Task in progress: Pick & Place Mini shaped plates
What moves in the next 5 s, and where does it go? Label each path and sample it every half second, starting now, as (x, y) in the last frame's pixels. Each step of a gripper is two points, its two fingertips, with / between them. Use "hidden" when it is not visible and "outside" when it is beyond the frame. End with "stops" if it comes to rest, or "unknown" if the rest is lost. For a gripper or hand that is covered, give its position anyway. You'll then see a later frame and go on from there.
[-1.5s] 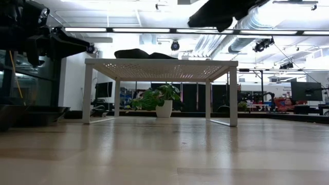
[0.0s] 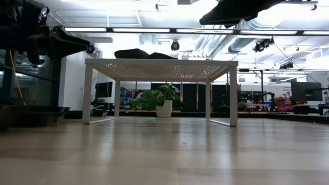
black square mini plate: (2, 117) (2, 117) (2, 117) (2, 117) (2, 117) (2, 117) (2, 117) (2, 116) (1, 111) (2, 98) (32, 67)
robot's left gripper: (90, 45)/(88, 48) (88, 35)/(84, 37) (83, 25)/(73, 24) (74, 47)/(59, 38) (15, 62)/outside outside outside outside outside outside (68, 25)/(68, 25)
robot's right gripper: (202, 18)/(199, 21) (202, 20)/(200, 23) (204, 23)/(201, 26) (204, 23)/(201, 26) (207, 28)/(204, 31) (208, 27)/(205, 30) (211, 28)/(207, 31) (215, 36)/(211, 39) (218, 42)/(214, 44) stops

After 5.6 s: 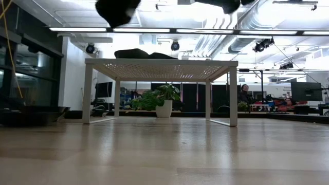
black square mini plate: (118, 9) (134, 8) (151, 8) (161, 7) (162, 6) (163, 6) (163, 6) stops
robot's right gripper: outside (180, 10)/(183, 11) outside (176, 0)/(182, 4) (172, 4)/(181, 11) (172, 3)/(180, 10) (173, 4)/(178, 9) (174, 6)/(177, 8) (176, 7)/(176, 7) stops

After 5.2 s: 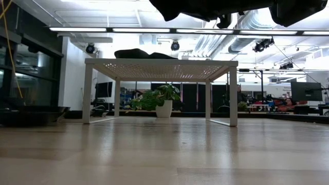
black square mini plate: (166, 5) (172, 3) (179, 2) (185, 1) (178, 9) (170, 17) (162, 25) (162, 44) (161, 42) (159, 41) (158, 41)
robot's right gripper: (177, 7)/(177, 7) (177, 7)/(177, 7) (181, 5)/(181, 5) outside (182, 3)/(182, 3) (172, 27)/(172, 27) (170, 34)/(170, 34) (171, 51)/(171, 51) (167, 48)/(167, 48) (169, 43)/(169, 43) (171, 46)/(171, 46)

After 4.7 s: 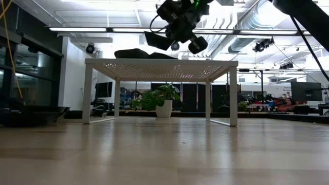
black square mini plate: (159, 41) (158, 41) (157, 41) (156, 45) (157, 51) (157, 52) (162, 56) stops
black curved mini plate: (132, 54) (132, 54) (132, 54) (131, 54) (127, 53) stops
robot's left gripper: outside outside outside outside outside outside outside outside (118, 8)/(124, 10) (101, 41)/(106, 43) (90, 75)/(95, 75)
robot's right gripper: (171, 44)/(171, 44) (171, 45)/(171, 45) (169, 45)/(169, 45) (172, 47)/(172, 47) (169, 53)/(170, 53) (170, 52)/(172, 53) (177, 38)/(179, 40) (205, 32)/(205, 33) (201, 39)/(201, 39) (210, 38)/(210, 38) (213, 33)/(213, 33)

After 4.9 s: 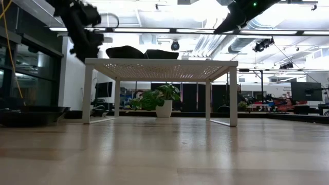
robot's left gripper: (91, 70)/(96, 70) (82, 88)/(88, 88) (79, 99)/(85, 100) (79, 101)/(86, 104) (75, 103)/(83, 106) (76, 106)/(85, 109) (75, 106)/(85, 109) (72, 111)/(82, 114) (77, 111)/(84, 113) stops

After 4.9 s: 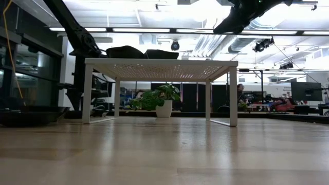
black shallow mini plate: (75, 115) (75, 115) (75, 115) (76, 112) (82, 102) (88, 92) (95, 71) (110, 50) (132, 37) (140, 32) (148, 29)
robot's left gripper: (78, 111)/(83, 113) (77, 116)/(81, 118) (79, 115)/(81, 116) (78, 115)/(78, 115) (80, 108)/(81, 108) (89, 95)/(89, 95) (95, 72)/(95, 72) (117, 53)/(117, 53) (128, 37)/(127, 37) (134, 29)/(134, 29) (141, 33)/(141, 34)
robot's right gripper: (213, 32)/(213, 33) (213, 32)/(213, 33) (213, 32)/(213, 33) (213, 33)/(213, 33) (214, 35)/(214, 35) (215, 35)/(215, 36) (215, 35)/(215, 36) (214, 34)/(214, 35) (210, 28)/(210, 29) (193, 26)/(193, 26) (176, 23)/(179, 21)

